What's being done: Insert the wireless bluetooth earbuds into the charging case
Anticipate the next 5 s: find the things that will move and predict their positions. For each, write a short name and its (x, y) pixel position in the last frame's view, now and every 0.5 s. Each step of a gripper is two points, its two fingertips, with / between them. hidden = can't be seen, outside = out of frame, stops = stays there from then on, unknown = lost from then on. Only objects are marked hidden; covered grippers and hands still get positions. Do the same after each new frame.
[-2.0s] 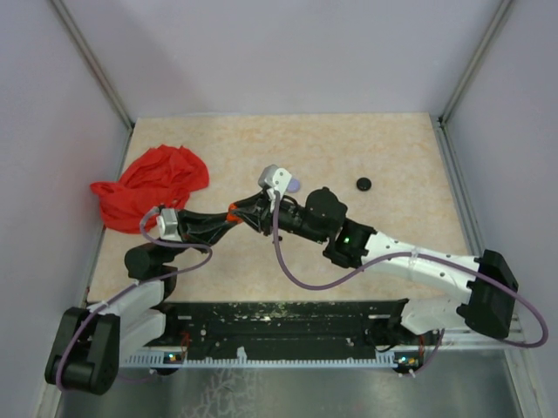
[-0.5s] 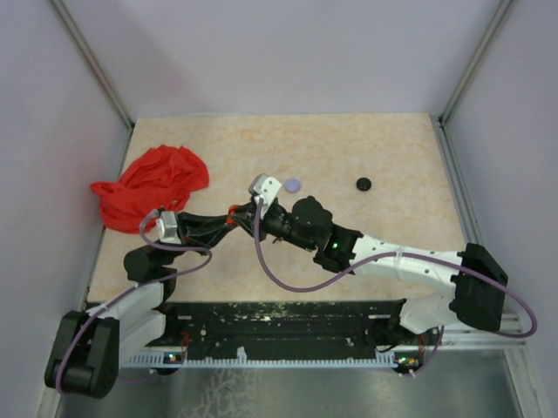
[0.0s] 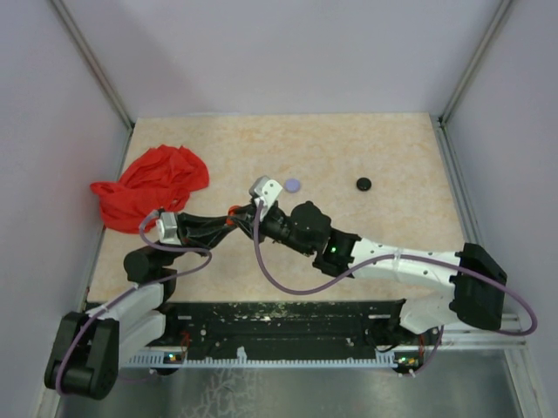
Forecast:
orange charging case: (234, 215) (234, 215) (234, 214) (234, 213) (235, 213) (243, 220) stops
robot's right gripper: (229, 215)/(232, 211) (230, 216)/(234, 212) (230, 215)/(234, 212) (227, 221)/(238, 210) (241, 210)/(254, 191) (249, 216)/(255, 198) (242, 230)/(245, 215) (248, 230)/(247, 217) (246, 219)/(251, 201) (245, 229)/(246, 214) (244, 230)/(245, 225)

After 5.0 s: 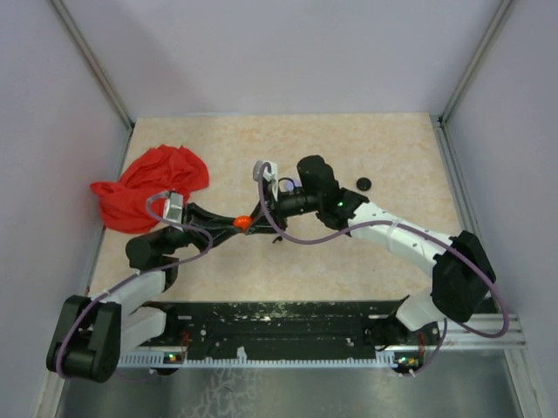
orange charging case: (242, 223) (275, 193) (301, 192) (310, 189) (312, 187) (312, 187) (312, 187) (312, 187) (312, 187) hidden hidden
black charging case: (364, 184) hidden hidden (364, 184) (364, 184) (364, 184) (361, 185) (342, 192) (299, 179) (279, 183) (270, 187)
robot's left gripper: (241, 222)/(241, 225) (233, 205)/(238, 221) (223, 189)/(234, 199) (221, 191)/(232, 198) (221, 192)/(233, 200) (224, 194)/(235, 202) (228, 198)/(238, 205) (236, 198)/(244, 205) (255, 197)/(265, 205) (272, 194)/(281, 200) (272, 187)/(279, 190)
robot's right gripper: (245, 230)/(245, 224) (270, 203)/(272, 200) (306, 202)/(310, 202) (305, 192)/(313, 193) (326, 183)/(344, 182) (355, 185)/(377, 185) (356, 184)/(370, 184) (334, 193)/(348, 192) (294, 180)/(308, 178) (273, 180)/(286, 179) (265, 184)/(277, 184)

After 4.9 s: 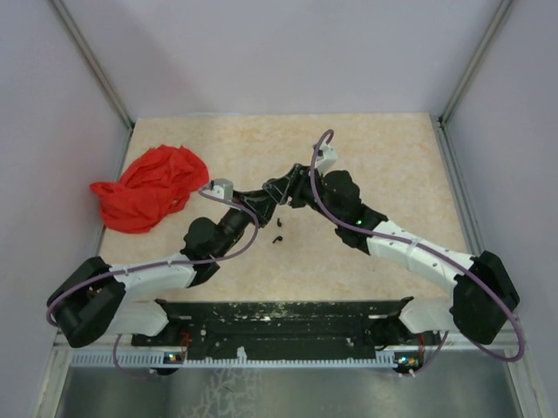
black charging case: (270, 186) (267, 188) (253, 190) (256, 204) (258, 214) (258, 218) (258, 222) (257, 217) (245, 199) (236, 191) (234, 189)
robot's left gripper: (273, 188)/(281, 192) (270, 187)/(275, 189) (254, 192)/(258, 195) (257, 207)/(259, 212) (257, 215)/(258, 220) (257, 218)/(257, 223) (257, 225)/(257, 230) (256, 227)/(255, 233) (244, 200)/(246, 204) (235, 194)/(239, 197) (234, 193)/(237, 196)
robot's right gripper: (265, 185)/(277, 184) (263, 184)/(275, 184) (273, 187)/(289, 180) (277, 208)/(287, 191) (268, 214)/(275, 195) (262, 219)/(267, 204) (266, 222)/(269, 210) (272, 217)/(277, 204) (276, 219)/(285, 210) (282, 239)/(289, 232) (279, 242)/(285, 234)

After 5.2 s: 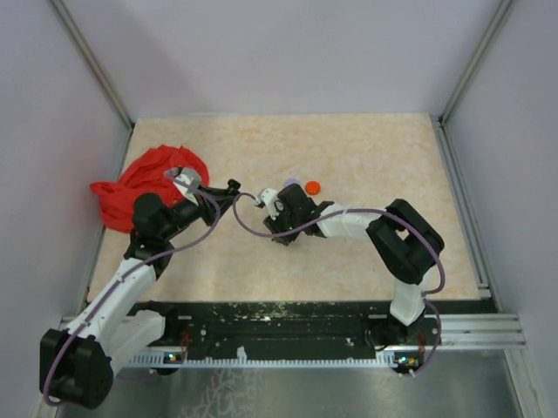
black charging case: (233, 188) (232, 188) (239, 199) (247, 210) (253, 220) (252, 221) (252, 221) (251, 221) (250, 220) stops
robot's left gripper: (233, 192)/(237, 196) (233, 192)/(236, 196) (237, 198)/(240, 202) (250, 212)/(252, 218) (253, 220)/(256, 227) (253, 223)/(256, 230) (252, 223)/(254, 229) (252, 221)/(254, 227) (252, 222)/(254, 227) (253, 221)/(255, 227) (256, 216)/(260, 221)
robot's right gripper: (276, 240)/(280, 233) (278, 237)/(280, 234) (286, 233)/(288, 231) (283, 219)/(285, 216) (274, 217)/(276, 214) (267, 223)/(269, 220) (262, 226)/(264, 222) (263, 225)/(264, 222) (261, 225)/(262, 221) (258, 224)/(259, 221) (260, 219)/(262, 215)

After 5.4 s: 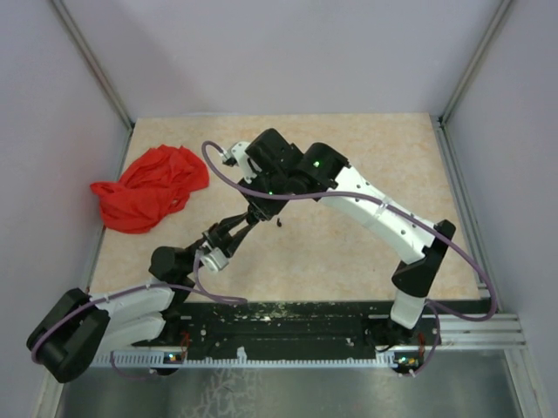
black charging case: (253, 214) (254, 213) (256, 211) (266, 218) (271, 227) (271, 231) (272, 232) (269, 226) (267, 220) (266, 219) (264, 217)
black earbud: hidden hidden (259, 213) (268, 221) (272, 231) (272, 235) (273, 235) (270, 228) (268, 223) stops
robot's left gripper: (256, 214)/(260, 220) (254, 210)/(258, 215) (253, 209)/(257, 214) (266, 219)/(268, 225) (271, 229)/(272, 235) (272, 233)/(273, 239) (272, 234)/(273, 241) (271, 228)/(272, 235) (268, 222)/(271, 228) (267, 220)/(269, 226) (266, 218)/(269, 224)
robot's right gripper: (256, 215)/(262, 209) (251, 205)/(262, 193) (277, 220)/(286, 201) (283, 234)/(286, 210) (281, 238)/(281, 221) (279, 243)/(278, 231) (276, 241)/(276, 235) (272, 234)/(272, 229) (268, 228)/(270, 223) (265, 223)/(272, 211) (276, 212)/(285, 198)

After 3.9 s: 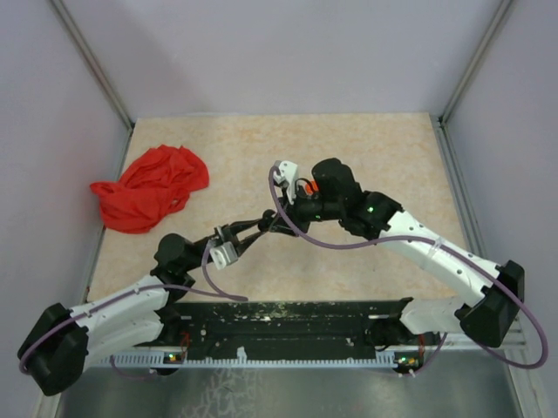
black charging case: (268, 220) (266, 219) (265, 218) (260, 212) (260, 210) (260, 211) (260, 212) (261, 214) (260, 219) (260, 230) (261, 235)
black earbud: (269, 223) (268, 222) (267, 220) (262, 215) (261, 214) (262, 214) (263, 215) (268, 217) (277, 224) (278, 230) (272, 235)
robot's left gripper: (268, 222)/(271, 228) (267, 220)/(269, 227) (266, 218)/(269, 225) (259, 210)/(263, 215) (259, 210)/(263, 216) (260, 211)/(264, 217) (259, 211)/(263, 217) (262, 215)/(265, 221) (259, 216)/(261, 222) (260, 230)/(260, 237) (261, 236)/(260, 242)
robot's right gripper: (268, 228)/(270, 223) (265, 224)/(272, 212) (276, 212)/(286, 198) (265, 218)/(275, 212) (261, 215)/(267, 213) (260, 215)/(266, 213) (262, 215)/(266, 214) (276, 208)/(280, 206) (285, 217)/(287, 212) (282, 232)/(282, 227) (274, 239)/(274, 233)

